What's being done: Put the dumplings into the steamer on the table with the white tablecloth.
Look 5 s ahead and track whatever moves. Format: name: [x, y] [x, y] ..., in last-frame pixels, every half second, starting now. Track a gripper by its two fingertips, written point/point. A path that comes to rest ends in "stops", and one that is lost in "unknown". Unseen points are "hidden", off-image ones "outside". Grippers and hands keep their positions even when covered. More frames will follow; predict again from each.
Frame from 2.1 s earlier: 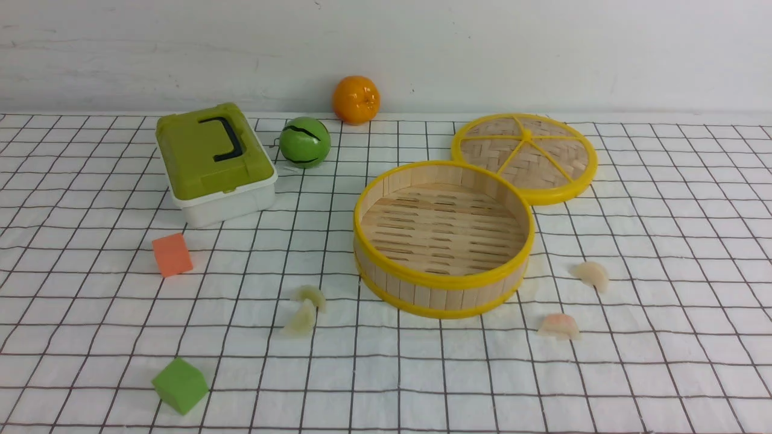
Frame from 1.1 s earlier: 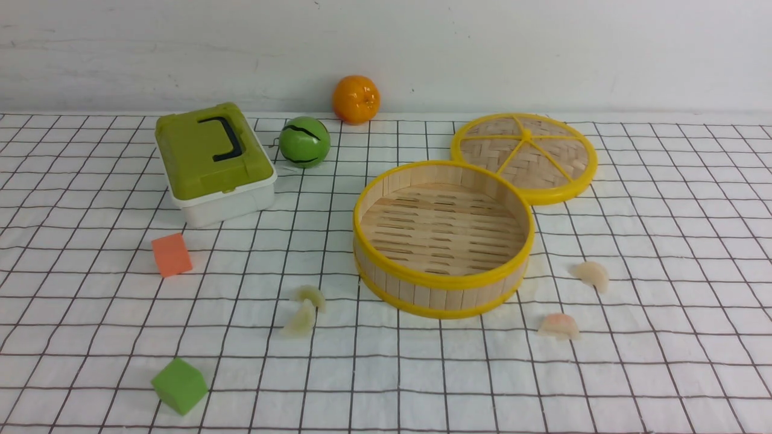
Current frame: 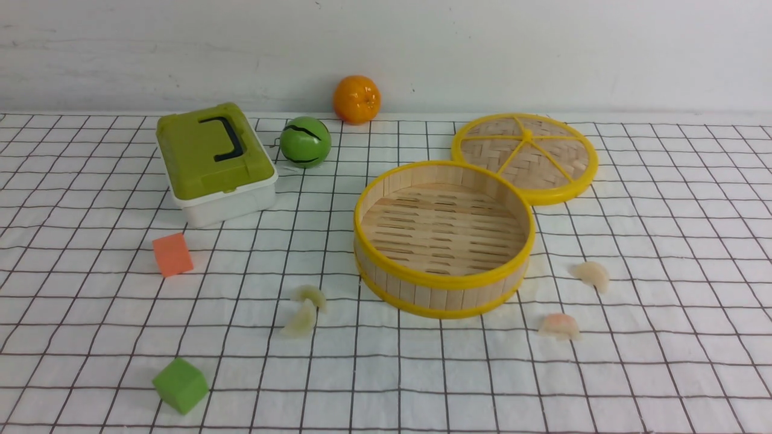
pale green dumpling: [300, 319] [300, 319] [300, 319] [299, 319] [337, 261] [398, 189] [406, 220] [410, 225] stops
robot's left gripper: outside [59, 189]/[59, 189] [271, 296]/[280, 296] [288, 309]/[319, 324] [331, 252]/[351, 254] [404, 195]/[421, 189] [394, 220]/[421, 212] [312, 149]/[352, 155] [280, 286]/[314, 302] [295, 288]/[328, 290] [305, 293]/[312, 293]
robot's right gripper: outside outside outside outside/[726, 433] [721, 423]/[723, 422] [719, 411]/[722, 410] stops

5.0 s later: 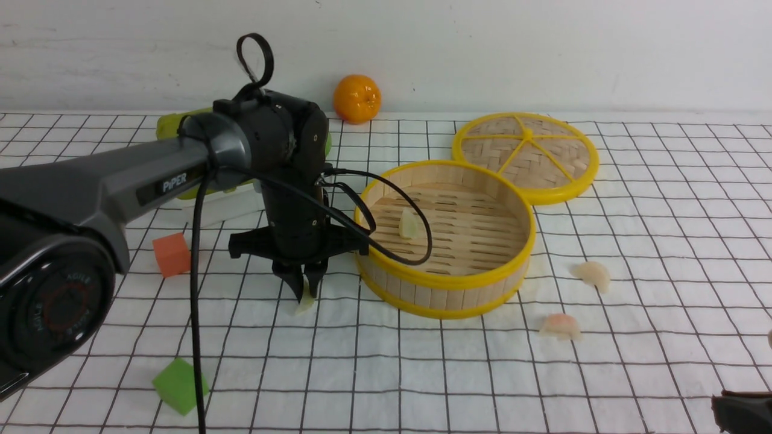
pale green dumpling: [306, 298] [306, 298] [305, 296] [358, 226] [402, 190] [417, 209] [428, 224] stops
pink and white dumpling: [558, 325] [558, 325] [558, 325] [558, 325] [558, 325] [558, 325] [558, 325] [558, 325] [558, 325] [572, 304] [505, 224]
robot's left gripper: [305, 293]/[312, 293] [306, 292]/[306, 292] [297, 296]/[323, 297] [324, 221]/[338, 221] [434, 218]/[447, 219] [429, 217]/[444, 217] [420, 155]/[455, 160] outside [99, 370]/[101, 371] outside outside
robot's right gripper: [717, 410]/[724, 408] [716, 411]/[725, 408] [716, 411]/[726, 407] [715, 410]/[726, 406] [715, 406]/[727, 403] [714, 406]/[727, 402] [711, 433]/[725, 428] [620, 360]/[645, 343] [553, 324]/[567, 295] [566, 321]/[573, 308] [486, 182]/[500, 182]

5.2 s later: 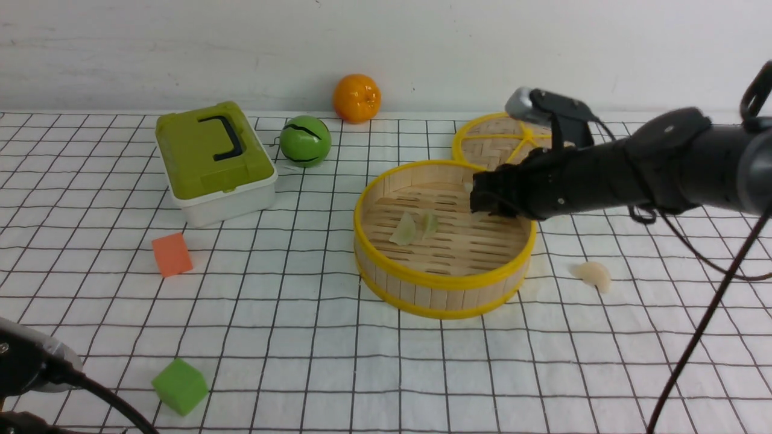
pink and white dumpling: [476, 192] [464, 211] [455, 223] stops
pale pink dumpling: [591, 275] [591, 275] [591, 275] [591, 275] [593, 277] [540, 226] [483, 201] [475, 218] stops
robot's left gripper: outside outside outside outside outside outside stops
robot's right gripper: [473, 201]/[487, 203] [459, 212]/[471, 215] [445, 221]/[467, 226] [550, 186]/[570, 170] [582, 281]/[600, 269] [559, 182]/[573, 181] [466, 208]/[478, 207] [462, 196]/[490, 192] [692, 45]/[692, 45] outside outside

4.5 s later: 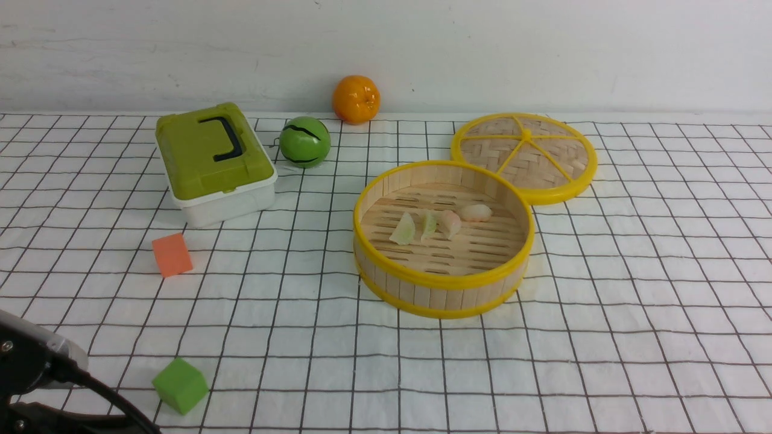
robot's left gripper: [133, 430]/outside [133, 430]/outside [132, 430]/outside [132, 429]/outside [131, 429]/outside outside outside/[19, 432] outside outside stops

